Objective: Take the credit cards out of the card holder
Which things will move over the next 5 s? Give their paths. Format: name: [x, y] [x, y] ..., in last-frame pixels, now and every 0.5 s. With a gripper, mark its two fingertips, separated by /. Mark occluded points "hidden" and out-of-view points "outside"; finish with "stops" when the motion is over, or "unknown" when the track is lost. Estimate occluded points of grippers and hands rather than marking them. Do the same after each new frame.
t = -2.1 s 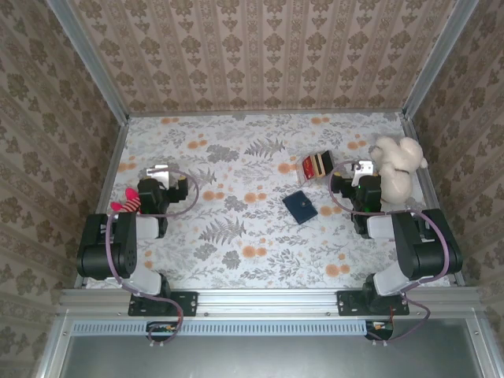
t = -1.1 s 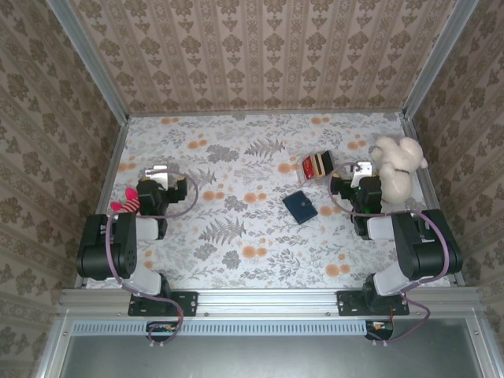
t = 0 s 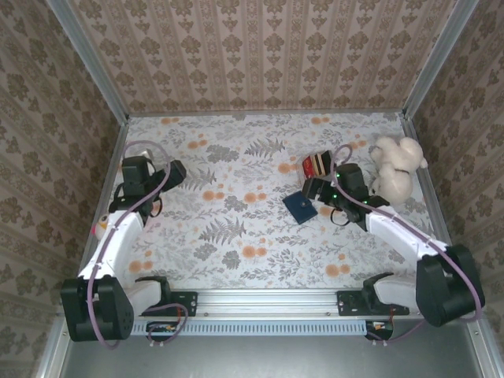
navy blue card holder: [300, 207] [289, 213] [278, 218] [269, 223] [270, 223] [270, 222] [270, 220] [268, 219] [264, 220] stops
robot's left gripper: [155, 180]/[178, 167] [183, 183]/[205, 172] [197, 199]/[218, 189] [227, 209]/[240, 202] [249, 224]/[257, 219] [255, 224]/[262, 219] [258, 223]/[262, 220] [258, 220]/[259, 219] [255, 219]/[256, 219] stops
robot's right gripper: [307, 186]/[328, 192] [292, 200]/[312, 203] [269, 212]/[289, 214] [268, 212]/[286, 215] [273, 219]/[285, 222] [270, 223]/[280, 226] [272, 223]/[281, 225] [271, 216]/[284, 219] [265, 218]/[277, 220] [262, 219]/[273, 221] [266, 216]/[277, 218]

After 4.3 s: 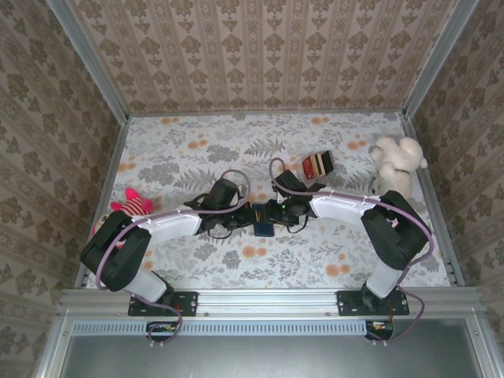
navy blue card holder: [264, 220] [262, 219] [261, 219] [257, 222] [256, 220] [246, 224] [244, 223] [247, 223] stops
robot's left gripper: [255, 219]/[256, 219] [254, 219]/[254, 219] [252, 218]/[252, 218] [245, 222]/[251, 220] [220, 210]/[245, 201] [203, 203]/[226, 190] [197, 204]/[219, 191] [219, 218]/[238, 206] [229, 226]/[248, 216] [238, 223]/[257, 214] [257, 220]/[273, 211]
robot's right gripper: [262, 220]/[274, 222] [265, 218]/[275, 220] [274, 216]/[285, 218] [271, 218]/[277, 218] [271, 214]/[272, 214] [250, 210]/[251, 210] [264, 212]/[264, 212] [275, 214]/[275, 214] [275, 217]/[276, 217] stops

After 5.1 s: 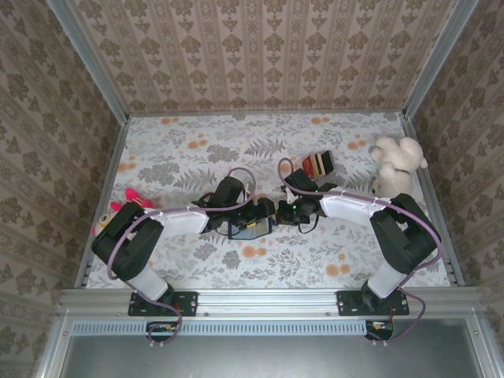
robot's left gripper: [259, 220]/[275, 212] [260, 218]/[272, 212] [258, 219]/[270, 212] [262, 215]/[271, 211] [264, 217]/[273, 213] [266, 213]/[275, 209] [240, 220]/[251, 215] [231, 229]/[241, 224] [234, 229]/[243, 224] [237, 228]/[247, 223] [246, 224]/[254, 219]
robot's right gripper: [278, 221]/[279, 221] [279, 214]/[286, 215] [280, 211]/[287, 212] [281, 213]/[287, 214] [274, 227]/[282, 230] [268, 227]/[272, 229] [270, 227]/[273, 227] [270, 227]/[273, 228] [270, 227]/[273, 228] [270, 228]/[273, 229] [273, 232]/[276, 233]

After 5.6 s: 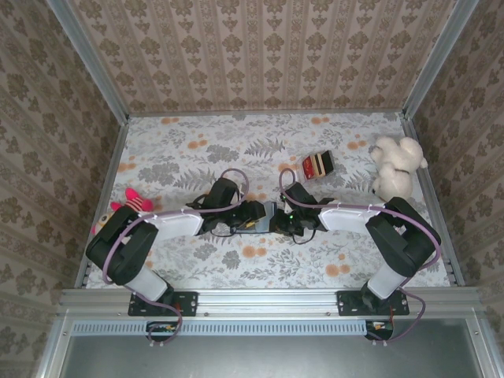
robot's left gripper: [258, 219]/[266, 214] [268, 209]/[274, 205] [241, 205]/[252, 199] [234, 227]/[245, 221] [237, 226]/[247, 221] [239, 226]/[250, 222] [248, 220]/[258, 215] [259, 217]/[268, 212] [262, 211]/[271, 205] [248, 213]/[255, 209] [249, 214]/[254, 211]
robot's right gripper: [271, 230]/[274, 230] [271, 230]/[274, 230] [271, 230]/[274, 230] [271, 230]/[274, 230] [271, 230]/[274, 230] [271, 230]/[274, 231] [271, 230]/[274, 231] [274, 217]/[282, 219] [285, 207]/[294, 210] [269, 210]/[270, 210] [266, 214]/[268, 214]

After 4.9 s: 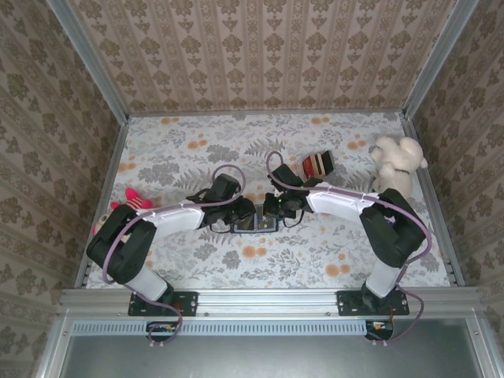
robot's right gripper: [266, 213]/[267, 213] [268, 215]/[271, 216] [272, 213]/[275, 214] [272, 209]/[280, 209] [262, 211]/[268, 210] stops

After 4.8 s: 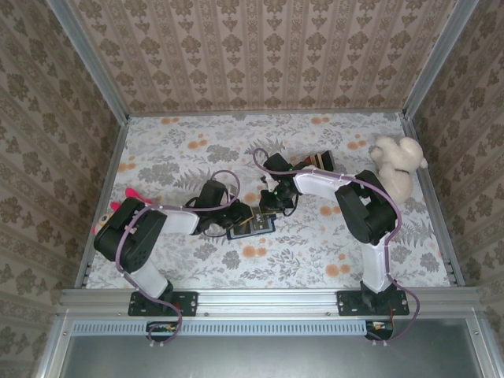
black VIP card: [258, 219] [257, 219] [248, 215] [238, 211] [252, 189] [256, 179] [258, 178] [278, 170] [310, 159] [325, 157] [325, 159]
robot's left gripper: [250, 216]/[252, 215] [250, 216]/[251, 216] [241, 217]/[241, 217] [232, 209]/[232, 209] [245, 185]/[246, 185] [248, 175]/[248, 174] [245, 178]/[246, 177] [220, 193]/[236, 180] [202, 197]/[223, 184] [201, 202]/[222, 189] [204, 202]/[225, 189]
robot's right gripper: [263, 213]/[267, 213] [264, 213]/[267, 213] [263, 213]/[267, 213] [255, 198]/[265, 201] [261, 183]/[269, 190] [261, 176]/[264, 182] [264, 181]/[264, 181] [280, 176]/[280, 176] [321, 158]/[321, 158] [330, 153]/[330, 153] [329, 158]/[329, 158]

